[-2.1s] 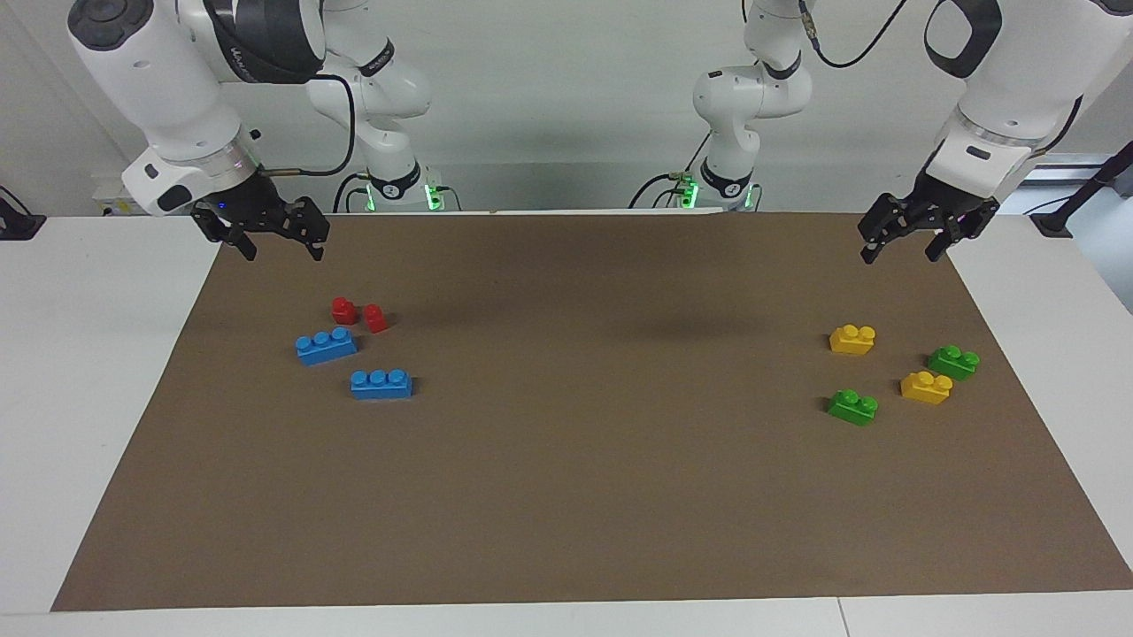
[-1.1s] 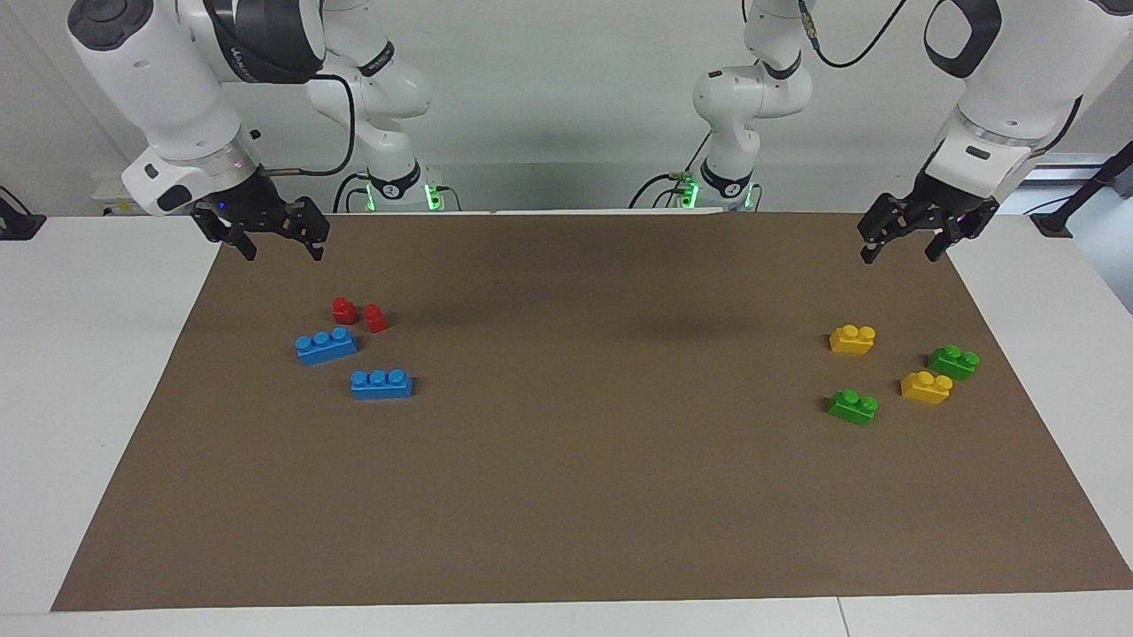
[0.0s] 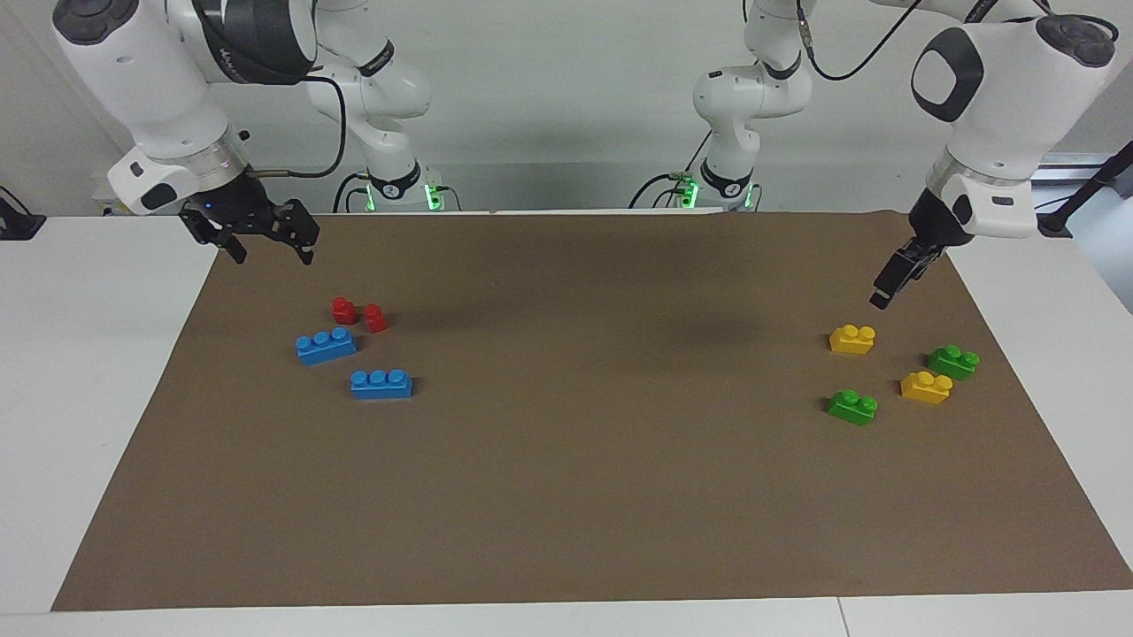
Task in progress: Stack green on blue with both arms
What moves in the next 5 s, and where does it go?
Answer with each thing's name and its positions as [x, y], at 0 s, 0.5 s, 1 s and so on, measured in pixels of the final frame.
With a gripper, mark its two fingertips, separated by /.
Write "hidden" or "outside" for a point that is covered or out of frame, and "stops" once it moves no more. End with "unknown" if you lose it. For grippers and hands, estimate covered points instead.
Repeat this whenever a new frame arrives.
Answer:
long blue toy brick: [381, 384] [381, 384] [381, 384] [381, 384] [381, 384] [381, 384] [381, 384] [381, 384] [381, 384] [382, 387] [402, 392]
green toy brick: [852, 407] [852, 407] [852, 407] [852, 407] [852, 407] [852, 407] [852, 408] [855, 408] [857, 387] [852, 358] [846, 347]
robot's left gripper: [883, 304]/[913, 276] [892, 338]/[905, 301] [893, 370]/[900, 330] [889, 404]/[890, 363] [886, 429]/[878, 386] [871, 433]/[863, 391] [867, 429]/[863, 398] [866, 424]/[864, 409] [877, 405]/[874, 389] [867, 367]/[866, 351] [865, 364]/[864, 348]
robot's right gripper: [244, 259]/[306, 260] [241, 272]/[296, 284] [271, 315]/[294, 350] [322, 349]/[320, 395] [334, 363]/[326, 411] [349, 362]/[346, 408] [359, 361]/[358, 406] [363, 366]/[359, 410] [359, 374]/[355, 407] [362, 382]/[360, 400] [369, 390]/[366, 407]

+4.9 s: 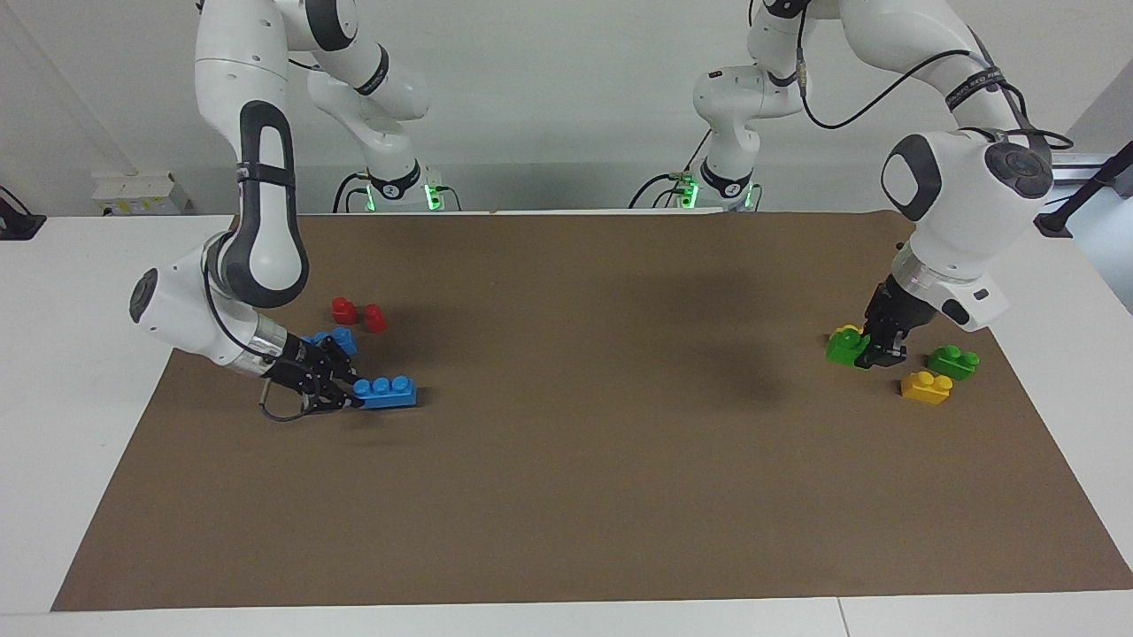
long blue toy brick: [384, 393] [482, 386] [586, 361] [616, 364] [615, 371] stops
green toy brick: [848, 347] [837, 347] [810, 340] [748, 330] [683, 329] [638, 329] [621, 341] [615, 346] [619, 350] [620, 356] [620, 362]
robot's left gripper: [865, 364]/[864, 348] [853, 363]/[852, 347] [828, 356]/[826, 339] [766, 346]/[763, 329] [701, 344]/[698, 328] [650, 343]/[647, 328] [635, 352]/[632, 338] [626, 359]/[624, 346] [633, 363]/[631, 349] [631, 366]/[629, 352] [632, 374]/[630, 360]
robot's right gripper: [365, 388]/[362, 404] [456, 384]/[456, 401] [559, 357]/[560, 374] [594, 357]/[596, 373] [594, 364]/[595, 379] stops

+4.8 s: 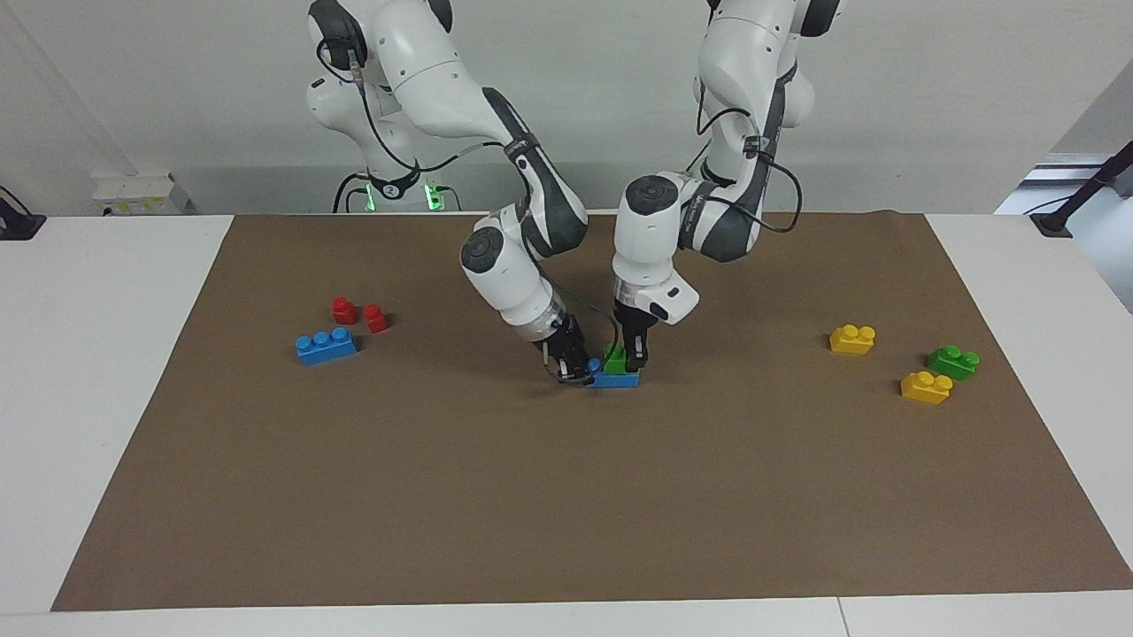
robot's left gripper: [632, 372]/[630, 359] [634, 378]/[632, 356] [654, 388]/[647, 351] [712, 393]/[708, 354] [797, 406]/[807, 368] [835, 390]/[867, 360] [865, 336]/[919, 321] [860, 287]/[916, 275] [849, 267]/[907, 262] stops
robot's right gripper: [590, 368]/[591, 383] [590, 368]/[591, 383] [574, 358]/[574, 399] [484, 371]/[488, 414] [347, 337]/[376, 366] [279, 288]/[335, 294] [241, 264]/[304, 262] stops

